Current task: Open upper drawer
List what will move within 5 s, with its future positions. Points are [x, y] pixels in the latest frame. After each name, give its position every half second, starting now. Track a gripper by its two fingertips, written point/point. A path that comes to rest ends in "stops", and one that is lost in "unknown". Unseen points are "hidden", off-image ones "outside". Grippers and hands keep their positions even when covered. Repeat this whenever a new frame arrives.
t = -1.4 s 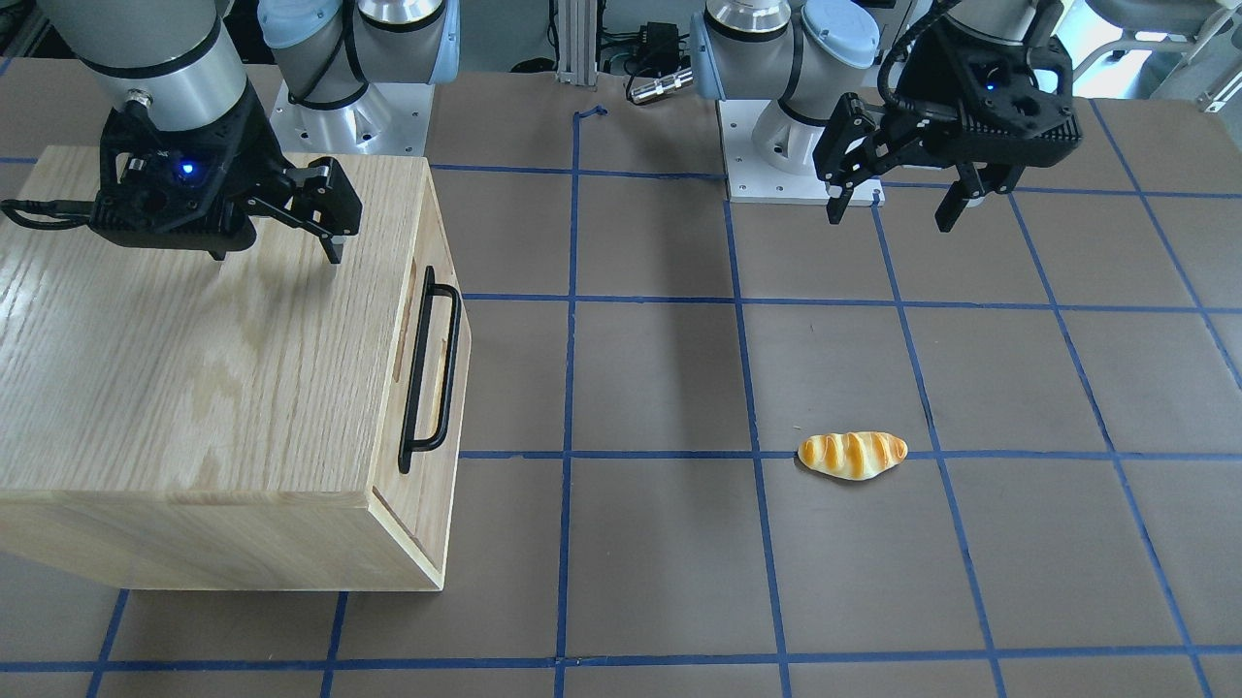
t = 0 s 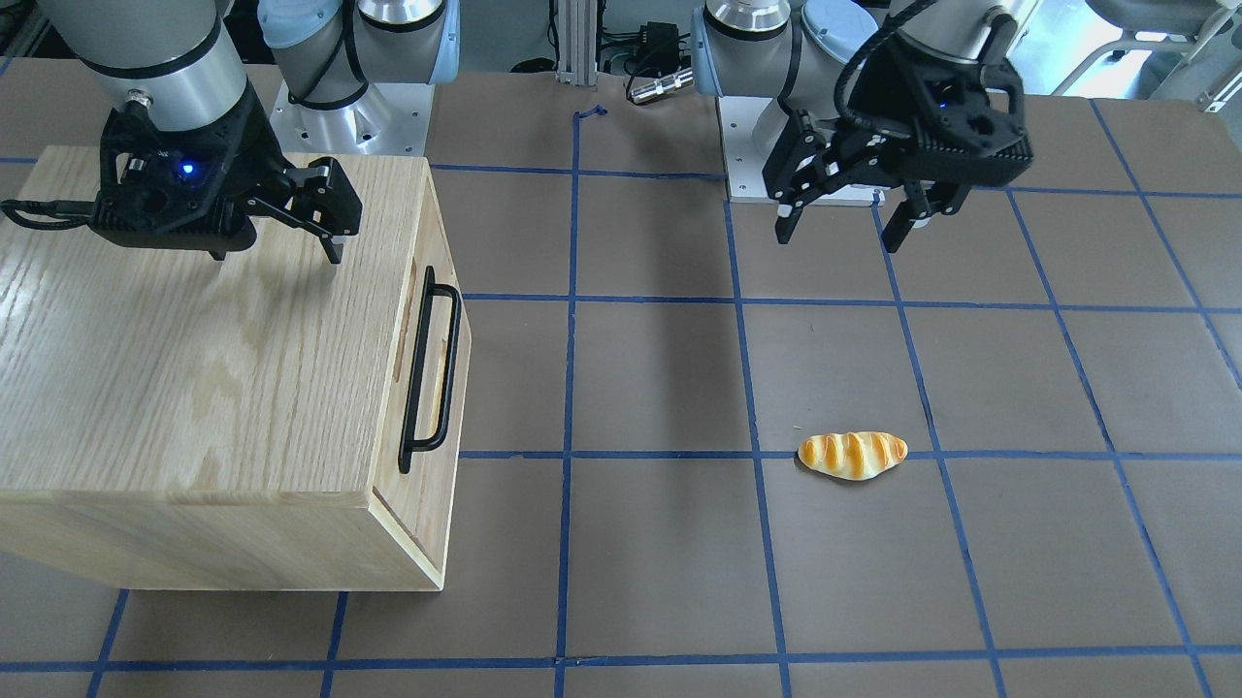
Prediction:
wooden upper drawer with black handle: [276, 361] [276, 361] [276, 361] [276, 361] [276, 361] [276, 361] [277, 361] [281, 361] [316, 361] [353, 361] [387, 361]
robot's left gripper: [883, 240]/[783, 237] [734, 307]/[638, 308] [614, 337]/[522, 340] [560, 339]/[472, 346] [534, 335]/[448, 344] [529, 347]/[444, 353] [535, 351]/[449, 350] [545, 357]/[459, 345] [571, 373]/[486, 364] [615, 381]/[532, 379] [645, 388]/[562, 384]

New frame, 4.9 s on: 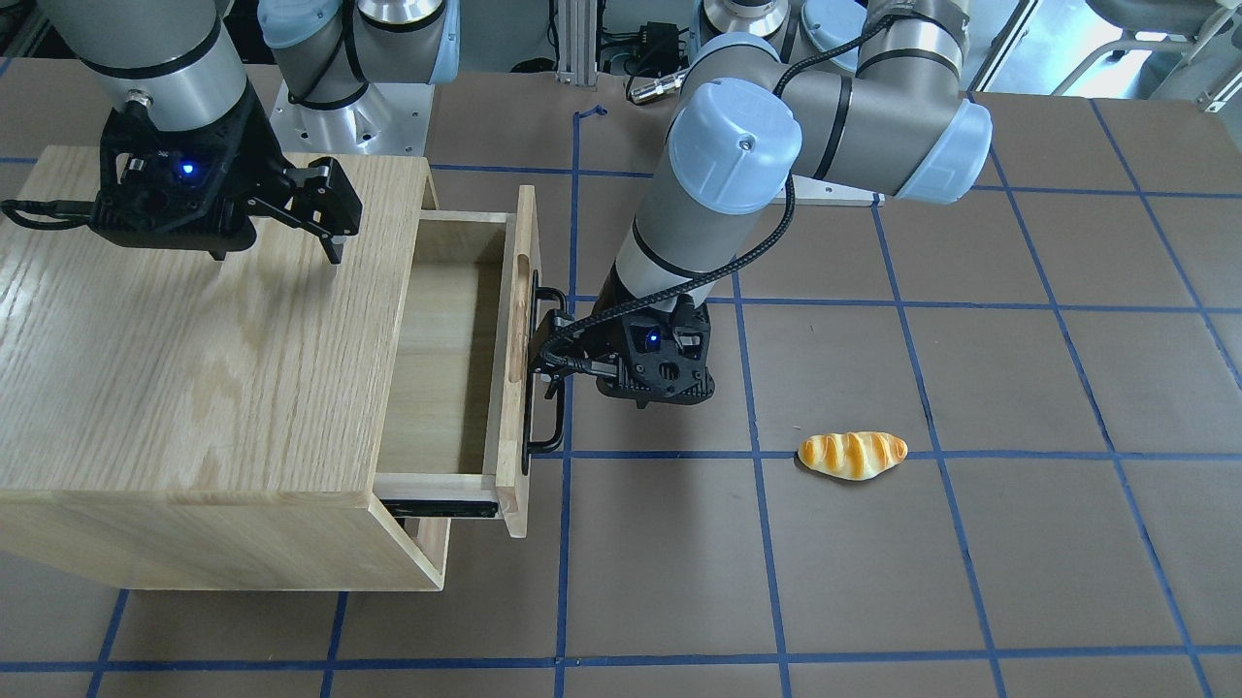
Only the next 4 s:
wooden upper drawer with black handle: [382, 361] [406, 361] [436, 361] [468, 361] [493, 361] stops
robot's left gripper: [638, 386]/[555, 382] [666, 392]/[583, 388] [699, 389]/[617, 383] [735, 390]/[652, 383] [757, 387]/[674, 381] [820, 328]/[729, 319] [907, 236]/[805, 235] [914, 220]/[811, 220] [916, 220]/[813, 221]

